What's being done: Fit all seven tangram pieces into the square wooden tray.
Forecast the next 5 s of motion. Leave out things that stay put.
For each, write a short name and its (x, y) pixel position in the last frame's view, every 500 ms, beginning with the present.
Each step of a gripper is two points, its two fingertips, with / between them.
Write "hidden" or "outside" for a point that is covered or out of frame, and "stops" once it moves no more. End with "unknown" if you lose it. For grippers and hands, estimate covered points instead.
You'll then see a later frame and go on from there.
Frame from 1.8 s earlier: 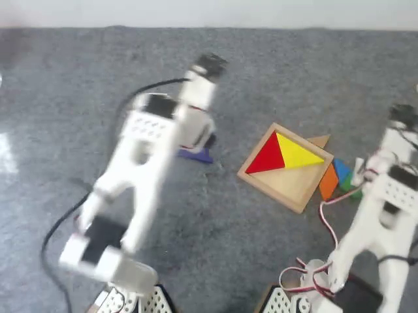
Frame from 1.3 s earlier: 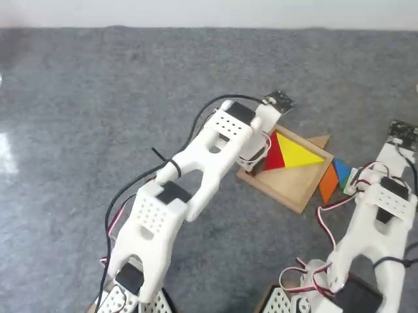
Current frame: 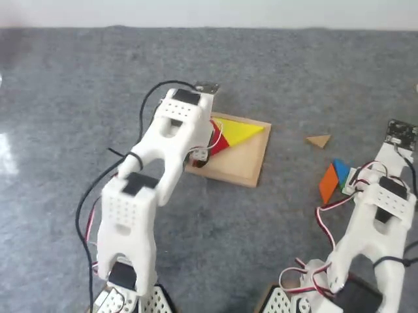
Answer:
square wooden tray: (229, 148) (237, 160) (248, 168) stops
large red triangle: (212, 142) (219, 154) (229, 162) stops
large yellow triangle: (235, 131) (242, 142) (253, 149) stops
left gripper: (193, 163)/(199, 166) (201, 173)/(209, 175) (213, 181)/(223, 182) (151, 156)/(163, 151) (135, 155)/(153, 145) stops
right gripper: (349, 187)/(360, 190) (344, 187)/(355, 190) (344, 187)/(355, 190) (342, 181)/(354, 181) (322, 176)/(337, 167) (319, 175)/(337, 180) (316, 174)/(337, 193) (314, 173)/(337, 201) (315, 172)/(335, 194) (316, 171)/(332, 188) (316, 170)/(328, 185)

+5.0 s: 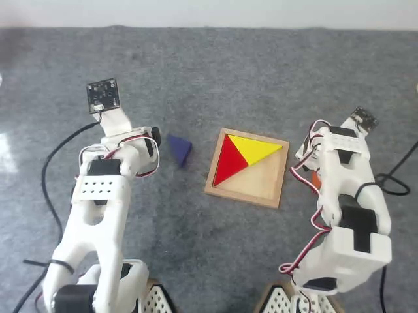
large yellow triangle: (253, 149) (253, 149) (253, 149) (253, 149) (253, 149) (253, 149) (252, 147) (250, 145) (248, 144) stops
orange parallelogram: (322, 179) (320, 173) (310, 175) (297, 177) (281, 177) (271, 175) (270, 167) (271, 159) (270, 155) (268, 150) (267, 150)
left gripper: (135, 156)/(153, 146) (135, 156)/(153, 146) (143, 158)/(163, 148) (146, 159)/(167, 150) (146, 160)/(167, 151) (146, 160)/(167, 151) (146, 160)/(167, 151) (147, 161)/(168, 152) (150, 161)/(171, 152) (152, 162)/(174, 153) (154, 162)/(177, 154)
right gripper: (316, 170)/(328, 185) (315, 166)/(327, 180) (301, 169)/(317, 174) (291, 174)/(302, 170) (284, 179)/(282, 168) (278, 178)/(268, 164) (277, 168)/(267, 154) (279, 158)/(272, 145) (277, 150)/(278, 138) (276, 141)/(284, 130) (290, 147)/(302, 137)

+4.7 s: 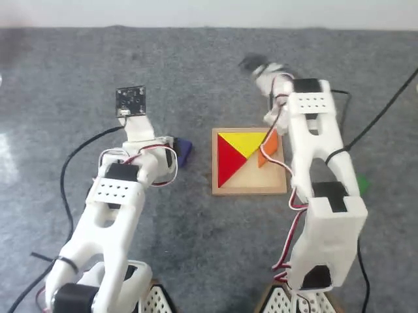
small tan triangle: hidden hidden hidden (319, 140) hidden hidden hidden hidden (263, 143) (224, 149) (227, 149)
left gripper: (153, 162)/(175, 153) (155, 162)/(178, 154) (157, 163)/(181, 156) stops
right gripper: (275, 138)/(287, 127) (301, 153)/(312, 143) (326, 169)/(337, 159) (337, 172)/(349, 162) (327, 157)/(338, 146) (316, 143)/(328, 130) (316, 144)/(325, 133) (304, 143)/(312, 135) (258, 143)/(268, 138) (220, 147)/(229, 143) (222, 147)/(231, 142)

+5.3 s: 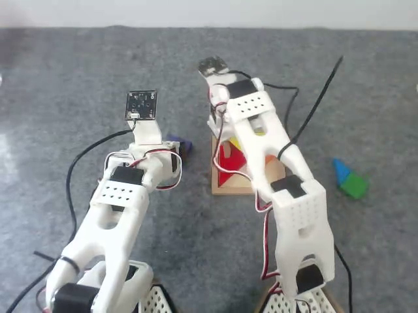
small tan triangle: (228, 149) hidden hidden hidden hidden hidden hidden hidden (252, 170) hidden hidden
right gripper: (223, 147)/(233, 142) (221, 154)/(230, 147) (219, 160)/(227, 152) (227, 162)/(236, 154) (237, 162)/(245, 154) (237, 167)/(246, 159) (236, 174)/(244, 166) (241, 173)/(249, 166) (248, 170)/(257, 163) (247, 171)/(255, 164) (243, 173)/(252, 166)

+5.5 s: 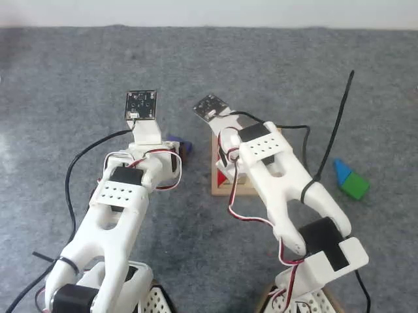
right gripper: (239, 175)/(248, 168) (240, 177)/(250, 170) (252, 182)/(261, 175) (254, 180)/(263, 173) (261, 176)/(270, 170) (238, 183)/(248, 177) (238, 179)/(248, 173) (245, 172)/(254, 167) (239, 167)/(248, 162) (234, 165)/(244, 159) (239, 161)/(248, 156)

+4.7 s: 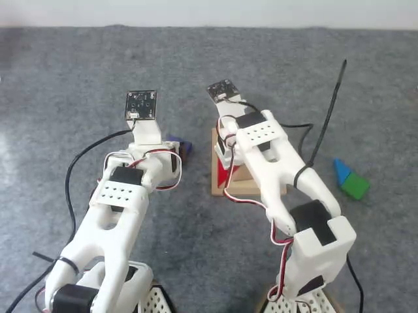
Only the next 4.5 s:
right gripper: (233, 164)/(242, 158) (243, 160)/(252, 155) (236, 162)/(245, 157) (231, 177)/(240, 171) (231, 173)/(241, 172) (236, 172)/(245, 174) (238, 171)/(248, 174) (239, 169)/(248, 170) (240, 166)/(248, 163) (244, 166)/(247, 156)

